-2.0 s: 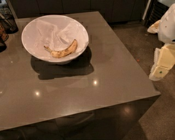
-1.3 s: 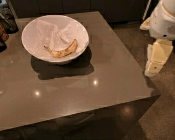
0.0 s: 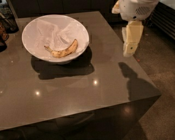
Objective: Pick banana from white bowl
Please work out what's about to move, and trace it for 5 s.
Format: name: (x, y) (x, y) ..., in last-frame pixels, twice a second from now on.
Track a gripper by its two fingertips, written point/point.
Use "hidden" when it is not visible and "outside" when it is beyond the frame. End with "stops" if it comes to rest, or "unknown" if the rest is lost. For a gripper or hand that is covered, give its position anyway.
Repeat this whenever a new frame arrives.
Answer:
robot gripper: (127, 55)/(113, 12) (116, 48)/(100, 7) (111, 43)/(94, 4) (104, 39)/(86, 2) (98, 37)/(80, 2) (92, 35)/(74, 3) (83, 35)/(67, 5) (81, 36)/(64, 6) (77, 39)/(61, 10) (72, 44)/(59, 17) (70, 48)/(59, 22)

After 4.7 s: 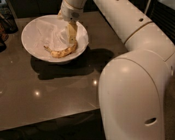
spotted yellow banana: (63, 51) (63, 51) (63, 51) (63, 51) (63, 51) (63, 51) (63, 51) (63, 51) (63, 51) (66, 50) (68, 47)
robot gripper: (71, 46)/(59, 18) (70, 50)/(59, 24) (69, 52)/(60, 30) (68, 54)/(62, 34) (68, 54)/(62, 38) (67, 54)/(62, 42) (67, 55)/(63, 44) (68, 56)/(63, 47) (68, 56)/(64, 49) (70, 56)/(66, 49) (71, 54)/(68, 47)

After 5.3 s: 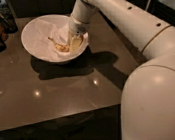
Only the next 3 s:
spotted yellow banana: (69, 45) (69, 40) (70, 39) (72, 41) (74, 43) (77, 51) (80, 59)
robot gripper: (72, 52)/(68, 45) (72, 48)/(68, 40) (73, 46)/(69, 39) (75, 49)/(71, 41) (76, 52)/(73, 43) (78, 61)/(75, 51) (81, 71)/(78, 58)

